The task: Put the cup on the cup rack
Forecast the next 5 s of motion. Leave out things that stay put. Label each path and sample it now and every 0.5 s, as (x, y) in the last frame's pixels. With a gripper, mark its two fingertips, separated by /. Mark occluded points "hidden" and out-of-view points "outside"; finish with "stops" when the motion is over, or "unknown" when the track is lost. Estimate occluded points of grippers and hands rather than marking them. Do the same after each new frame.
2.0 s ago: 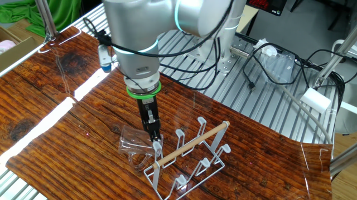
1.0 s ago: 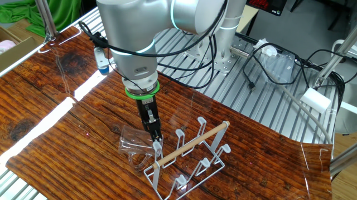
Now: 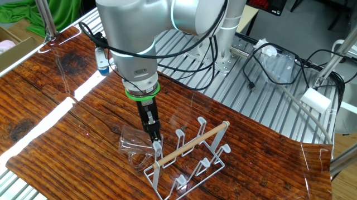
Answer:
gripper: (158, 145)/(150, 122) (157, 148)/(151, 124) (157, 152)/(153, 127) (155, 153)/(153, 128) (155, 155)/(153, 130) (155, 157)/(154, 132) (154, 159)/(153, 133) (154, 159)/(153, 133) (155, 159)/(153, 133) (155, 157)/(152, 136) (155, 156)/(151, 136)

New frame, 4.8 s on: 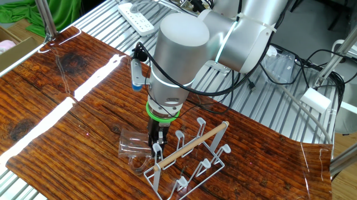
clear cup with handle: (140, 147) (140, 147) (140, 145) (141, 142) (140, 141) (139, 140) (140, 139) (148, 139) (152, 139) stops
gripper: (155, 156)/(152, 136) (155, 156)/(151, 136) (155, 153)/(150, 133) (157, 148)/(150, 129) (157, 146)/(150, 127) (157, 145)/(150, 126) (158, 140)/(149, 122) (161, 140)/(152, 121) (162, 138)/(152, 120) (160, 140)/(151, 122) (159, 139)/(152, 122)

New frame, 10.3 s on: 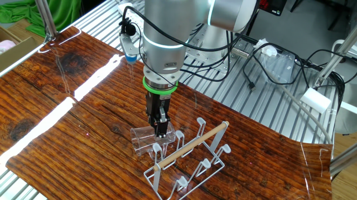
gripper: (159, 138)/(153, 123) (166, 136)/(158, 115) (165, 140)/(156, 117) stops

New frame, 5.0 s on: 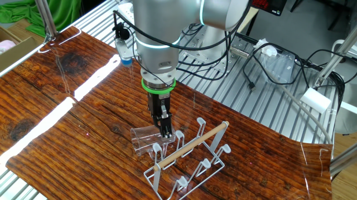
clear cup with handle: (152, 139) (152, 139) (152, 139) (152, 139) (152, 140) (153, 140) (153, 140) (153, 140) (153, 139) (154, 136) (155, 132)
gripper: (166, 139)/(156, 117) (166, 145)/(157, 122) (167, 148)/(158, 125) (167, 149)/(158, 126) (167, 151)/(158, 126) (166, 150)/(157, 129) (166, 147)/(158, 130) (167, 146)/(158, 129) (167, 144)/(157, 128) (167, 142)/(158, 126) (169, 138)/(159, 122)

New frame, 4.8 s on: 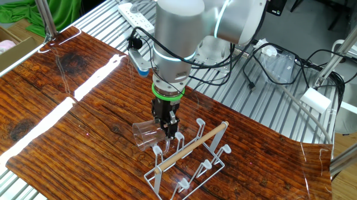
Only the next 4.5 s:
clear cup with handle: (154, 133) (157, 131) (161, 124) (160, 121) (160, 119) (159, 118) (158, 116) (157, 114) stops
gripper: (169, 138)/(159, 123) (172, 134)/(161, 119) (176, 127)/(165, 112) (176, 125)/(165, 111) (175, 123)/(164, 108) (174, 121)/(163, 107) (173, 119)/(163, 105) (172, 117)/(164, 105) (170, 116)/(164, 104) (168, 119)/(164, 106)

